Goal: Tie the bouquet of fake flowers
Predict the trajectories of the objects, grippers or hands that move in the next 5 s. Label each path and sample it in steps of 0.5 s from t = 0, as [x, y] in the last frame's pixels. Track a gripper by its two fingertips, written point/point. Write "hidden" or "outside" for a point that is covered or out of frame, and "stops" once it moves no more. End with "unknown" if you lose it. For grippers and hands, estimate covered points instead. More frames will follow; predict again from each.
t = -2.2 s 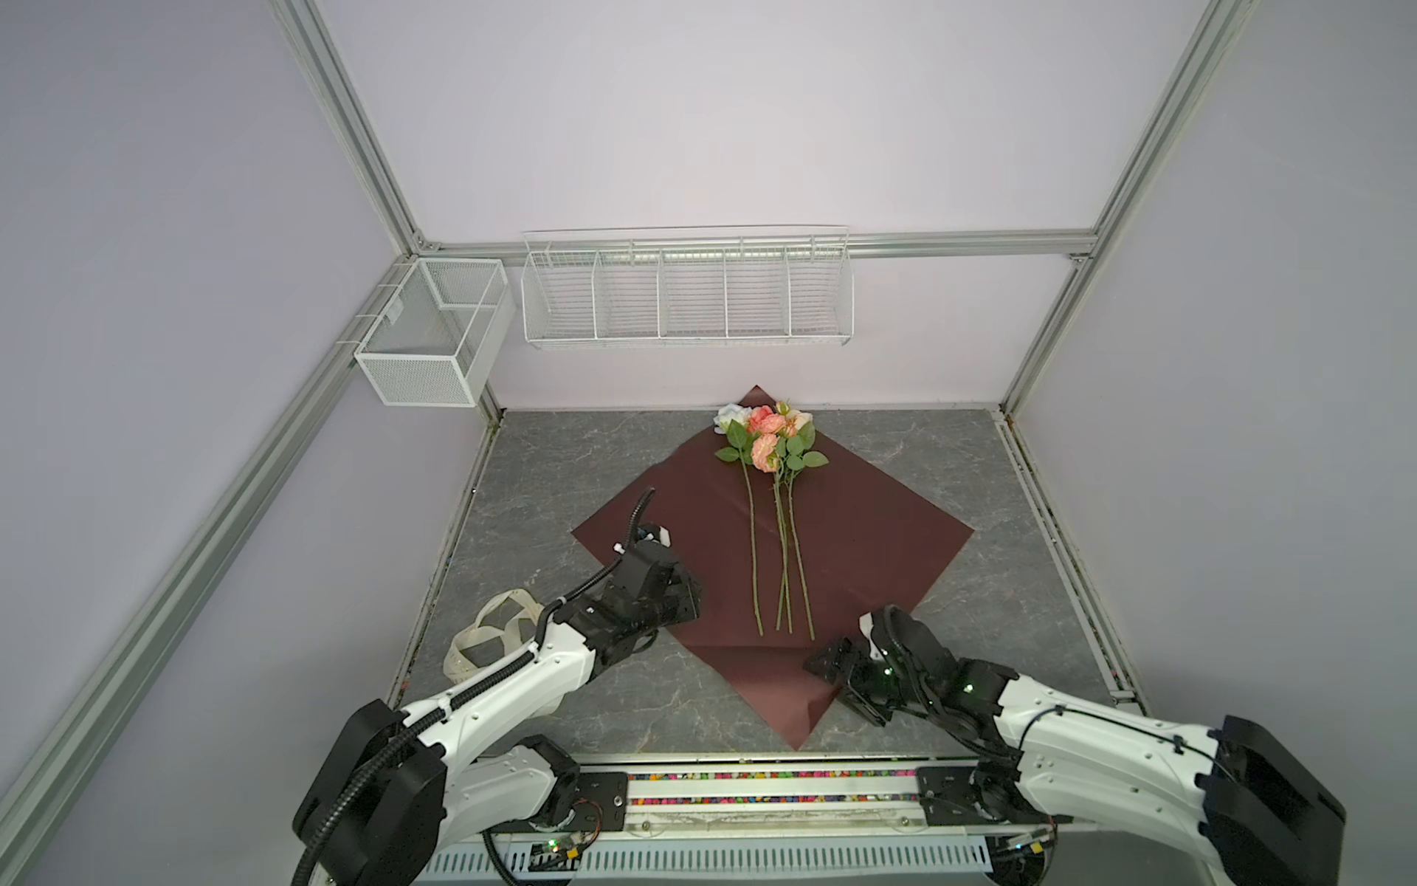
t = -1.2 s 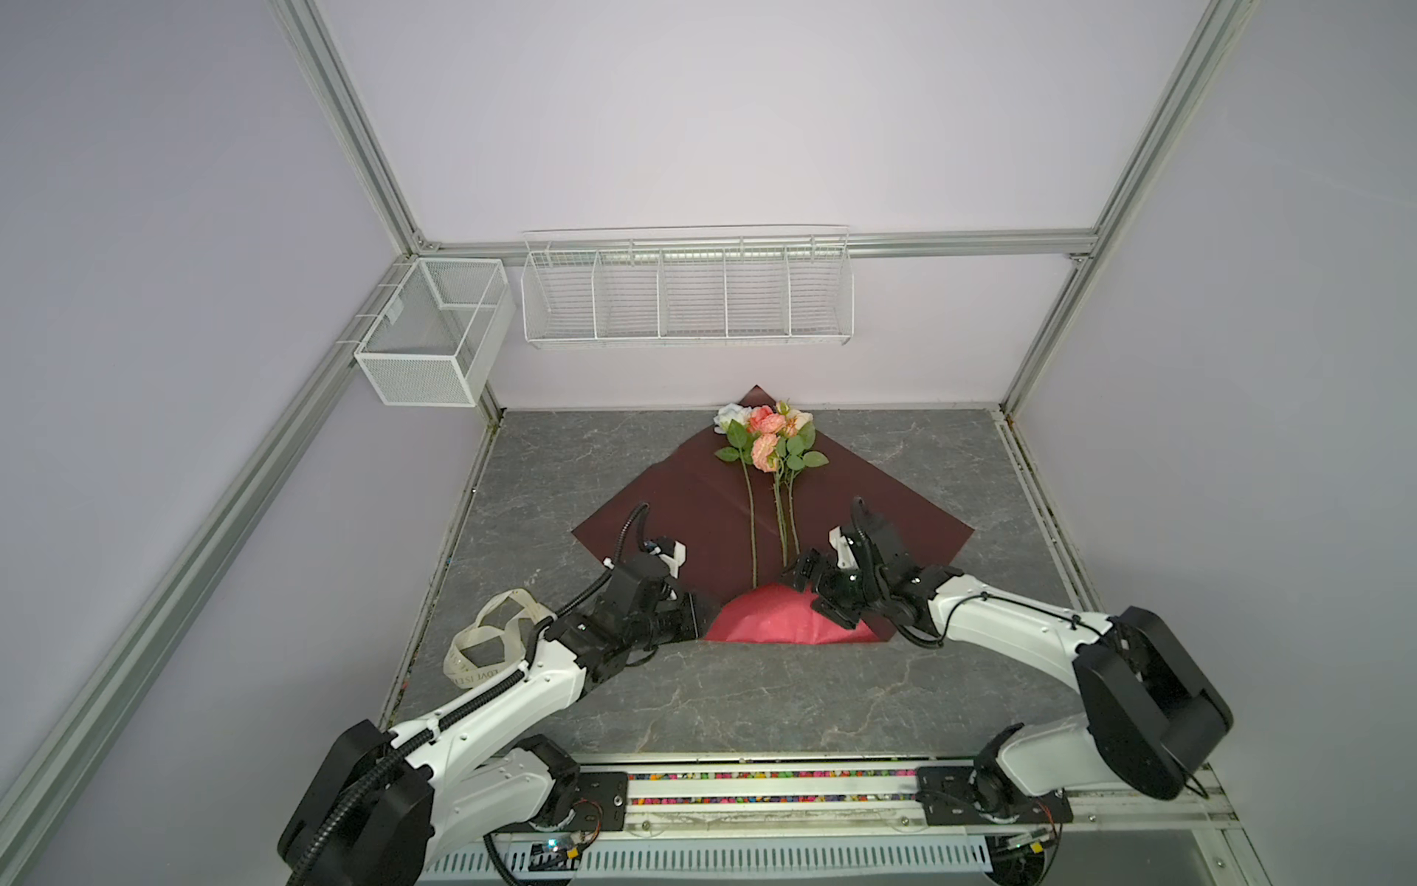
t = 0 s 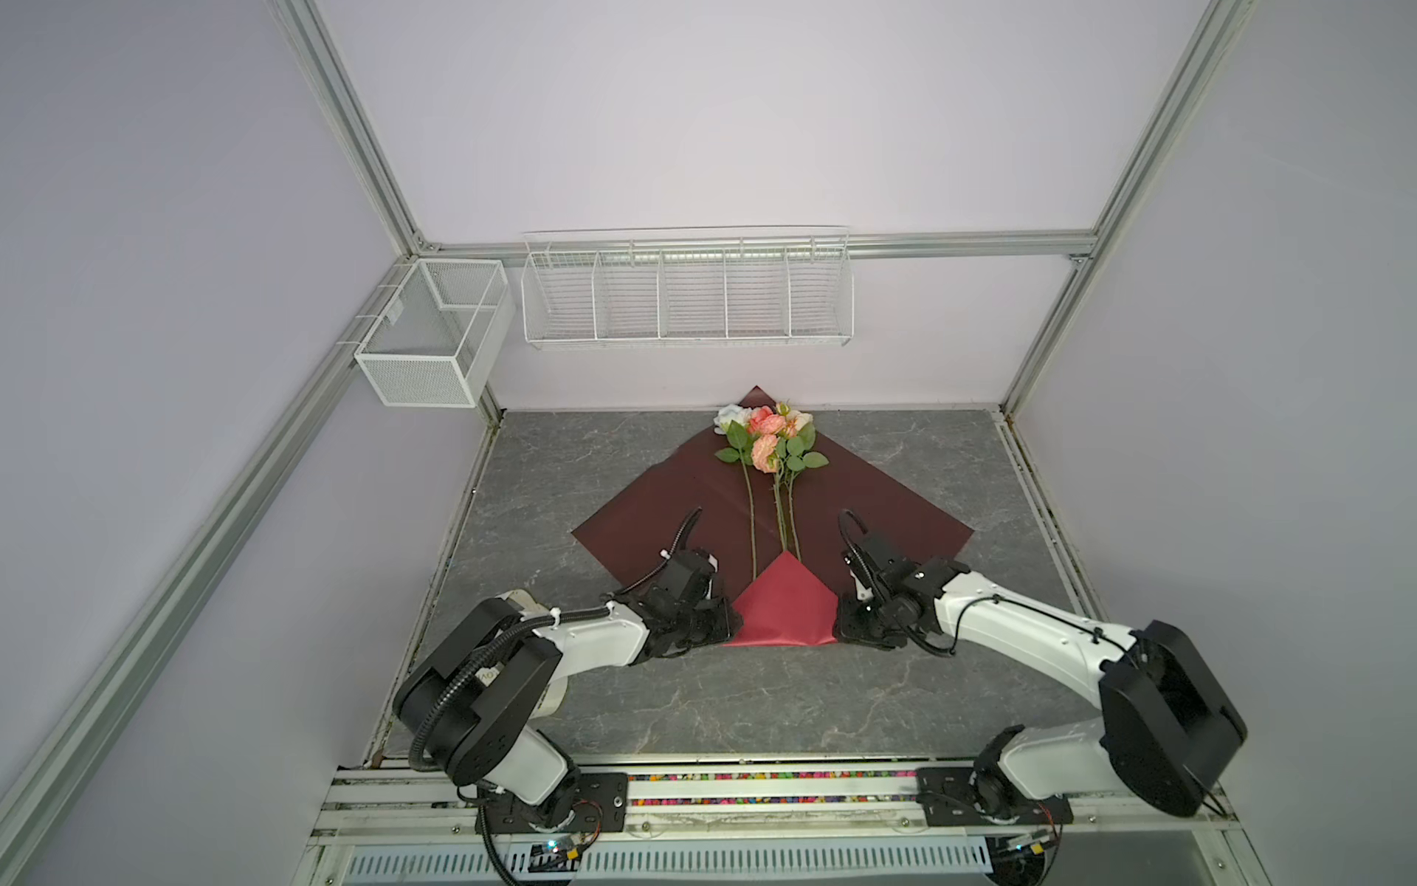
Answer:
left gripper: [742, 625]/[733, 638] [735, 627]/[726, 641] [731, 628]/[722, 644] [727, 631]/[718, 646] [724, 633]/[715, 649] [723, 633]/[714, 649] [722, 635]/[713, 650] [698, 624]/[689, 639] [658, 600]/[650, 614] [635, 574]/[628, 588] [645, 561]/[637, 575]
right gripper: [837, 625]/[841, 640] [846, 629]/[853, 645] [837, 628]/[844, 643] [822, 619]/[828, 635] [811, 603]/[816, 621] [746, 623]/[754, 639] [729, 630]/[737, 646] stops

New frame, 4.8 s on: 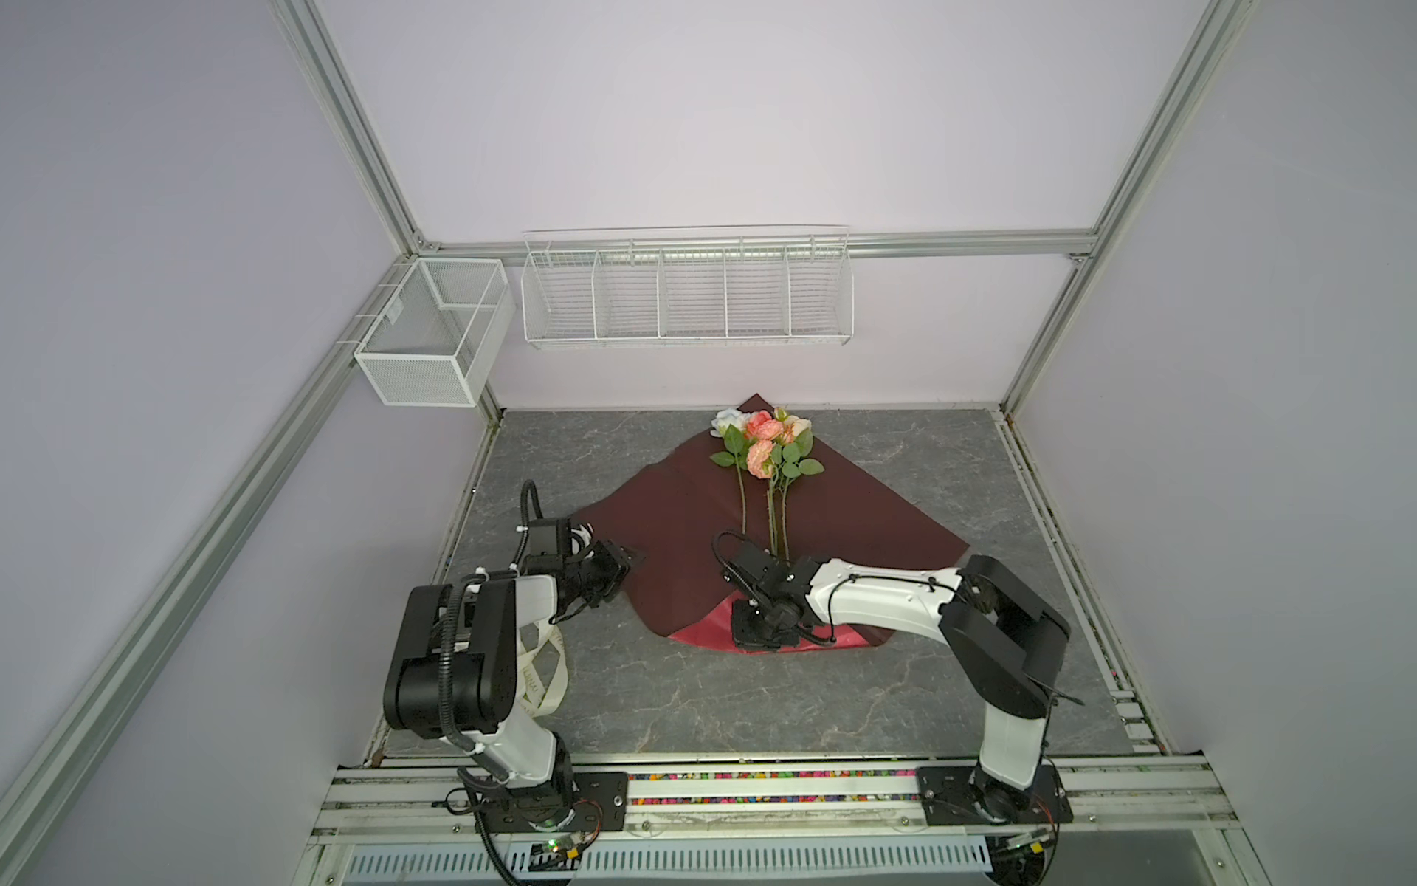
dark red wrapping paper: [766, 540] [770, 536] [770, 538] [784, 534] [795, 533] [802, 537] stops
left gripper: [635, 558]/[627, 574] [660, 565]/[653, 578] [656, 570]/[650, 583] [680, 556]/[673, 571] [704, 552]/[697, 568] [728, 558]/[722, 573] [742, 562]/[736, 576] [744, 561]/[737, 574] [746, 556]/[739, 570] [733, 567]/[726, 582] [715, 585]/[708, 599]
right gripper: [731, 631]/[740, 647] [731, 627]/[740, 642] [731, 627]/[740, 642] [732, 627]/[741, 642] [736, 623]/[745, 639] [741, 617]/[750, 632] [731, 603]/[741, 622] [726, 598]/[735, 616] [733, 601]/[740, 619] [738, 608]/[745, 625] [742, 615]/[749, 631]

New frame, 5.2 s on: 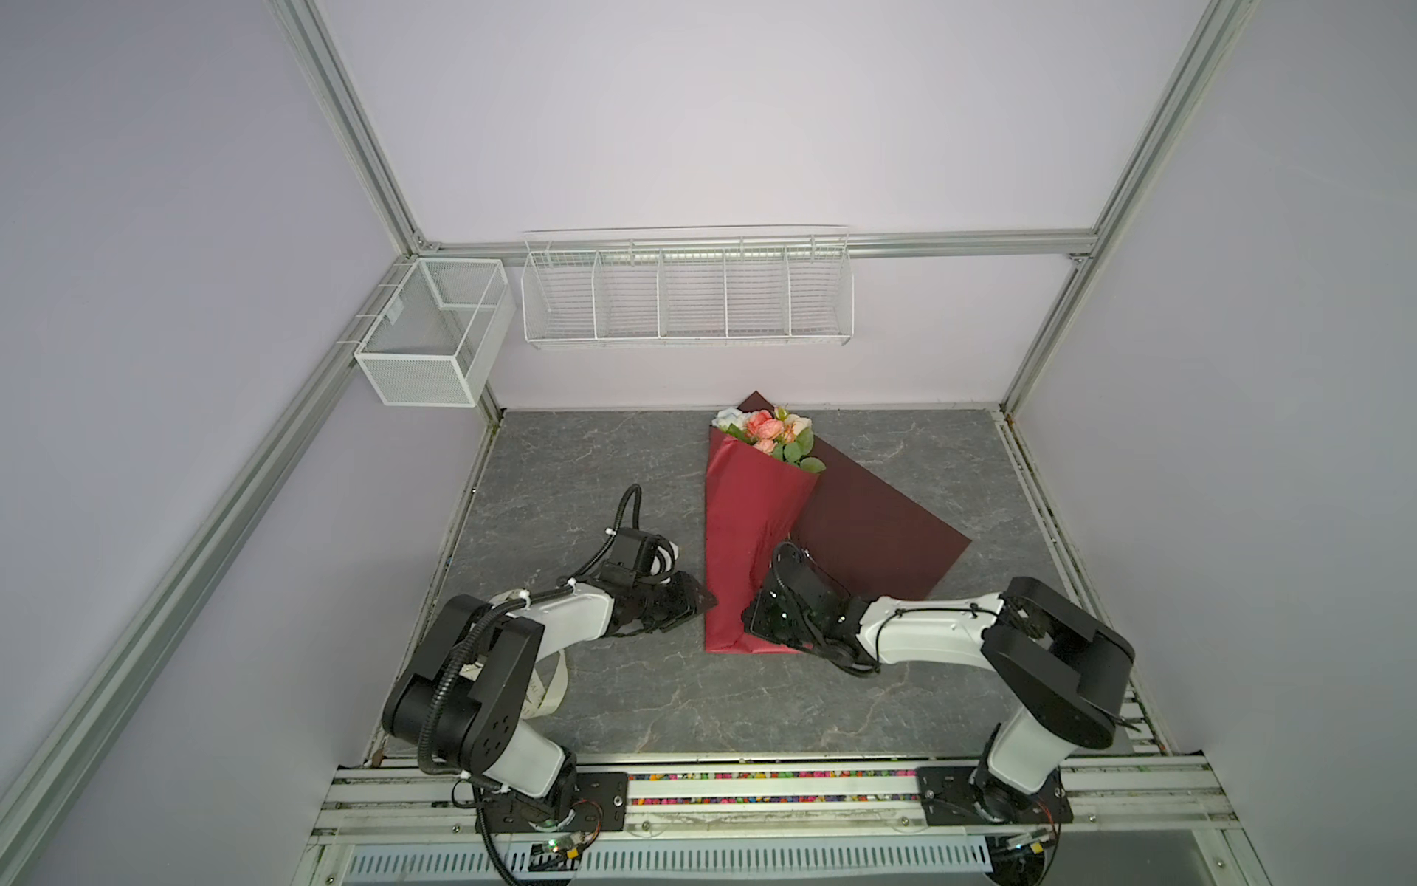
left gripper: [706, 594]/[700, 607] [724, 600]/[717, 609] [731, 602]/[724, 611] [733, 602]/[726, 611] [727, 573]/[721, 582] [727, 529]/[720, 538] [724, 480]/[715, 489] [718, 449]/[709, 458] [731, 520]/[722, 529] [745, 598]/[736, 607] [757, 618]/[748, 628]
right gripper: [744, 618]/[751, 633] [746, 622]/[753, 638] [753, 618]/[759, 633] [735, 583]/[744, 600] [745, 601]/[752, 617] [751, 611]/[757, 627] [752, 611]/[759, 627] [755, 611]/[761, 627] [757, 612]/[763, 628] [759, 613]/[765, 629] [810, 591]/[818, 607]

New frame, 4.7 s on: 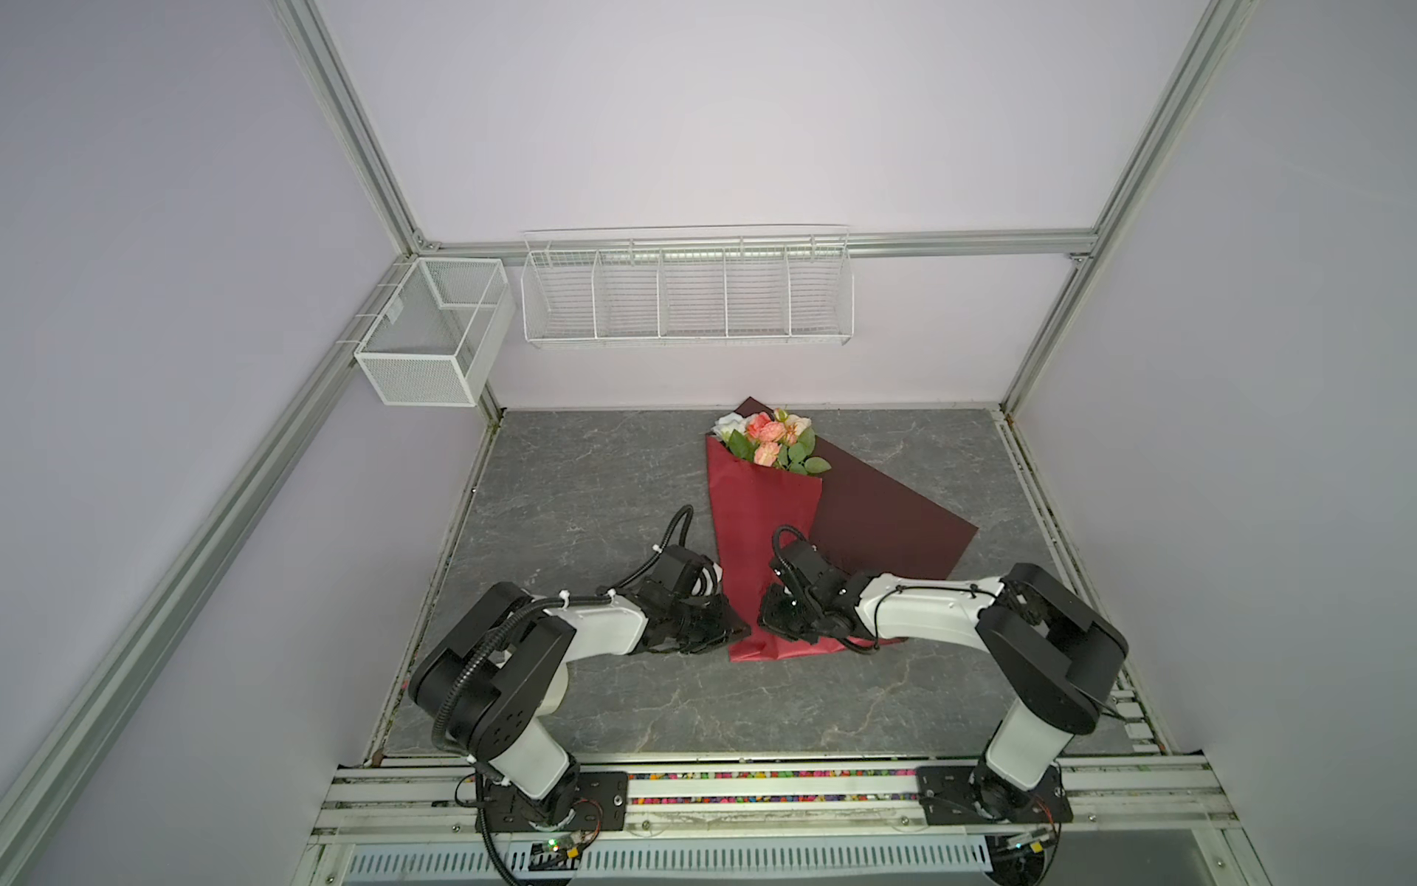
dark red wrapping paper: [817, 538] [817, 538] [817, 538] [817, 538] [817, 538] [816, 535] [815, 531] [808, 525] [790, 527] [779, 529] [775, 529]
left gripper: [751, 629]/[742, 638] [762, 611]/[753, 621] [790, 602]/[782, 614] [819, 642]/[810, 653] [828, 642]/[817, 653] [827, 641]/[816, 653] [826, 641]/[815, 653] [825, 640]/[813, 653] [817, 637]/[806, 651] [802, 628]/[788, 649] [802, 609]/[784, 641]
right gripper: [759, 614]/[766, 629] [844, 577]/[853, 592] [939, 591]/[956, 618] [932, 594]/[950, 620] [925, 587]/[941, 614] [912, 573]/[928, 599] [898, 559]/[915, 584] [887, 552]/[898, 571] [855, 545]/[862, 562] [813, 539]/[818, 557] [788, 540]/[792, 558]

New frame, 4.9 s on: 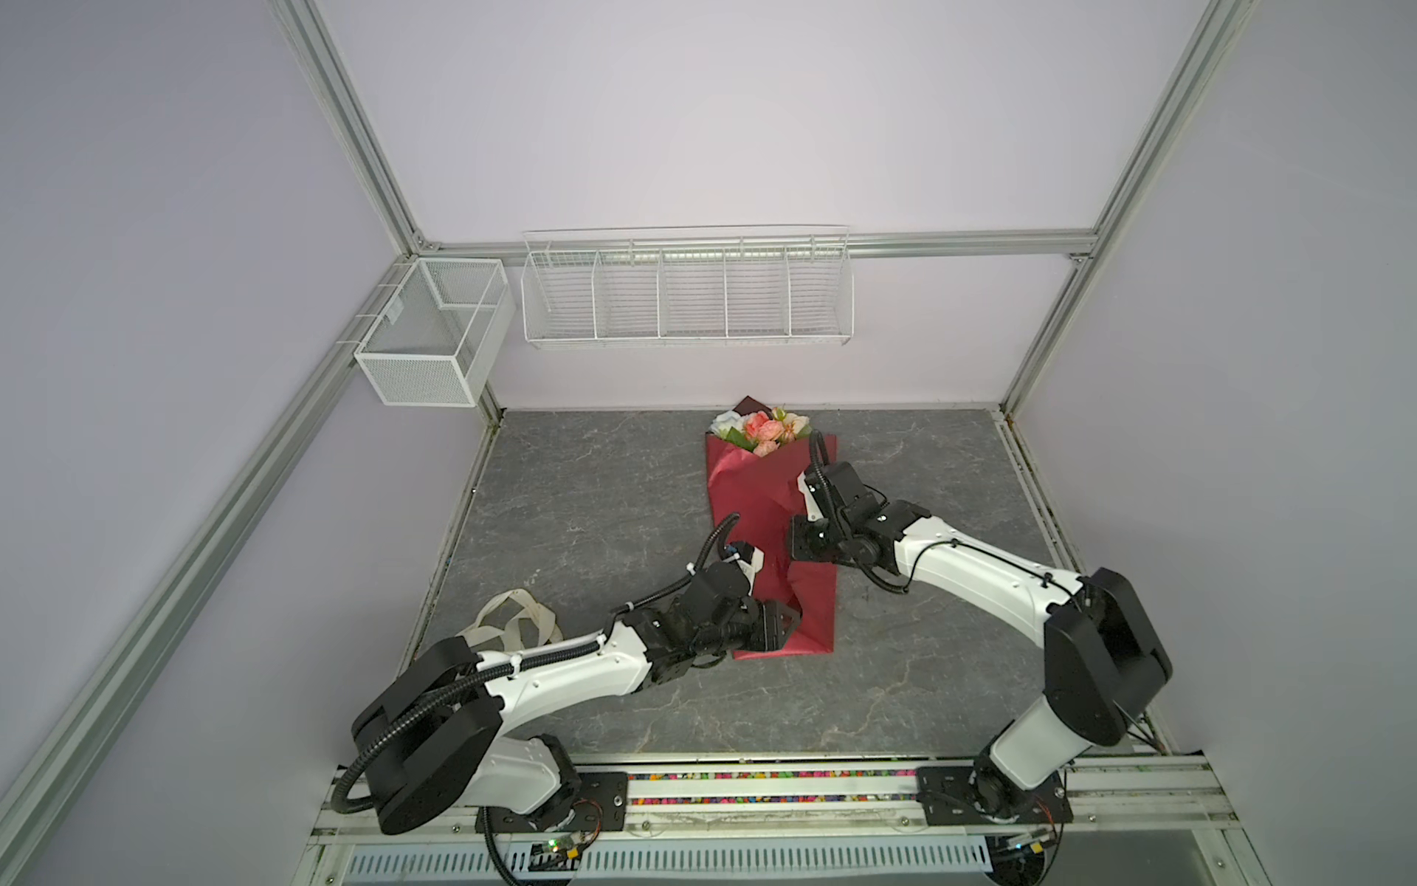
left gripper: [801, 614]/[782, 647] [806, 589]/[795, 618] [796, 597]/[785, 620] [786, 605]/[775, 622] [779, 605]/[768, 621] [773, 602]/[762, 618] [768, 600]/[757, 611] [768, 600]/[757, 611] [766, 592]/[754, 604] [774, 597]/[762, 610] [783, 621]/[773, 633]
right gripper: [788, 540]/[793, 558] [786, 540]/[790, 558] [801, 558]/[810, 575] [816, 575]/[829, 592] [803, 599]/[816, 614] [790, 611]/[804, 625] [793, 618]/[806, 631] [784, 625]/[797, 636] stops

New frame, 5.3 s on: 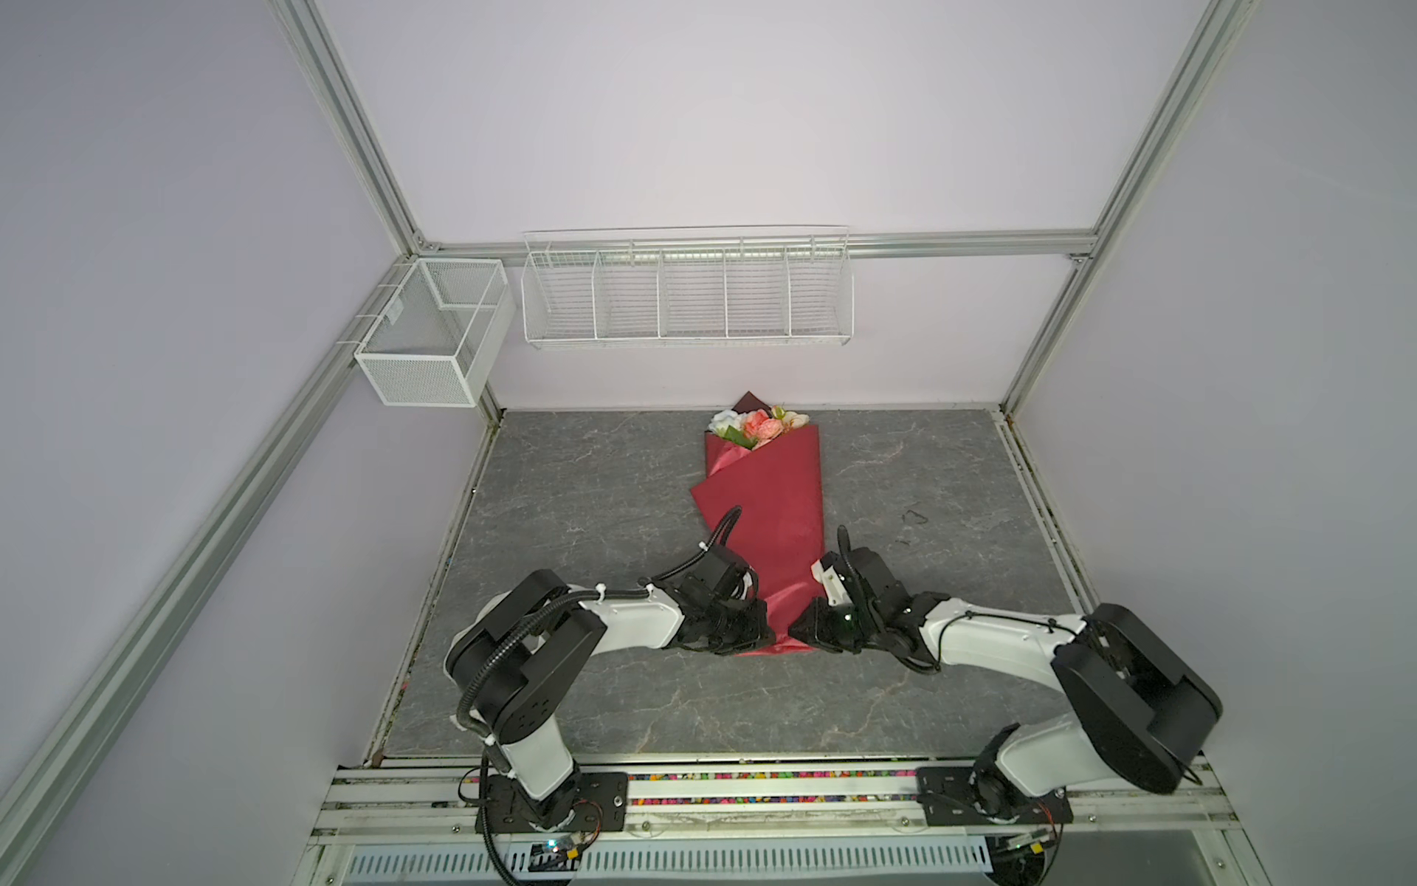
left gripper: [775, 636]/[766, 647] [773, 636]/[764, 647] [776, 635]/[767, 646] [780, 633]/[771, 645] [784, 633]/[775, 645] [784, 633]/[775, 645] [784, 633]/[775, 645] [785, 625]/[776, 639] [788, 612]/[777, 629] [776, 596]/[763, 613] [760, 579]/[745, 595]
right gripper: [788, 629]/[799, 640] [812, 630]/[823, 641] [818, 574]/[832, 587] [814, 542]/[829, 553] [820, 510]/[833, 523] [813, 501]/[826, 512] [814, 474]/[827, 485] [821, 478]/[836, 490] [833, 502]/[850, 515] [819, 544]/[835, 555] [799, 589]/[813, 598]

